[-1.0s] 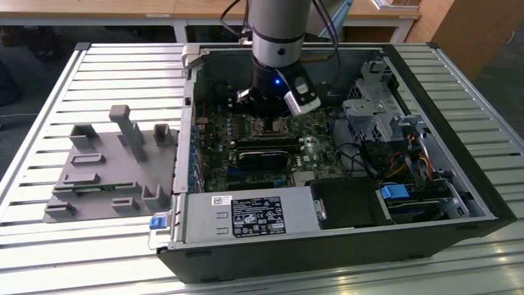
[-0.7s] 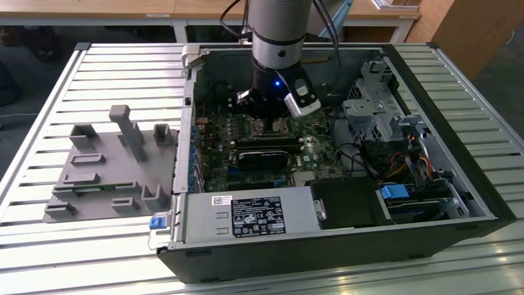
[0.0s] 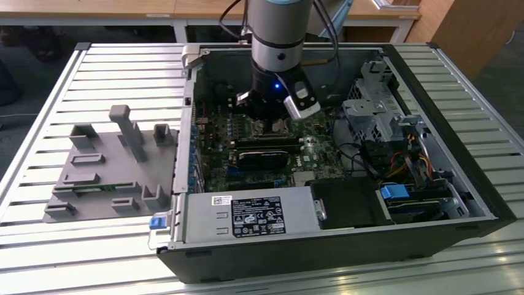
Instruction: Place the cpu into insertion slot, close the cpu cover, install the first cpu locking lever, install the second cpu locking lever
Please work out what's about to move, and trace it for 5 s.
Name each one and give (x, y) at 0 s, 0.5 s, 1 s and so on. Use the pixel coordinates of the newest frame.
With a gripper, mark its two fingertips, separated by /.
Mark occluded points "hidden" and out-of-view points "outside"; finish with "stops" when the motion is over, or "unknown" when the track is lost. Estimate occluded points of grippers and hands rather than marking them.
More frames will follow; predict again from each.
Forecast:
gripper: (268, 131)/(267, 131) (267, 133)/(267, 133) (267, 133)/(266, 133) (265, 134)/(265, 134) (263, 136)/(263, 136) (263, 136)/(263, 136) (261, 137)/(261, 137) (258, 136)/(257, 136) (256, 137)/(256, 137) stops

